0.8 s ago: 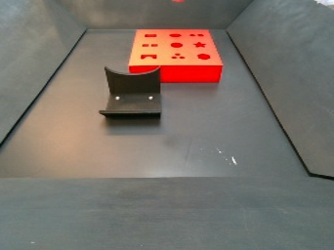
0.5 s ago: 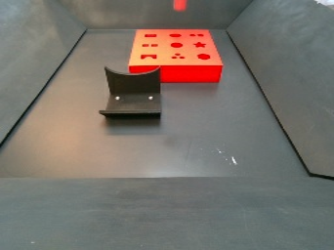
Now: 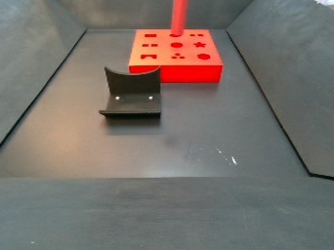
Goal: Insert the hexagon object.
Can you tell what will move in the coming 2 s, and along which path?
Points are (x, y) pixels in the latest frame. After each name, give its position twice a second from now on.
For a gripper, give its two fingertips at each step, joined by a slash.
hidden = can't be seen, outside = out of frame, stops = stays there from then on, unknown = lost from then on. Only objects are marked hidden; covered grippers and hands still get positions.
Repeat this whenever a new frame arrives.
red hexagonal peg: (179, 17) (196, 21) (210, 26) (210, 28) (206, 34)
robot gripper: outside outside outside (205, 7)/(223, 7) (200, 21)/(217, 21)

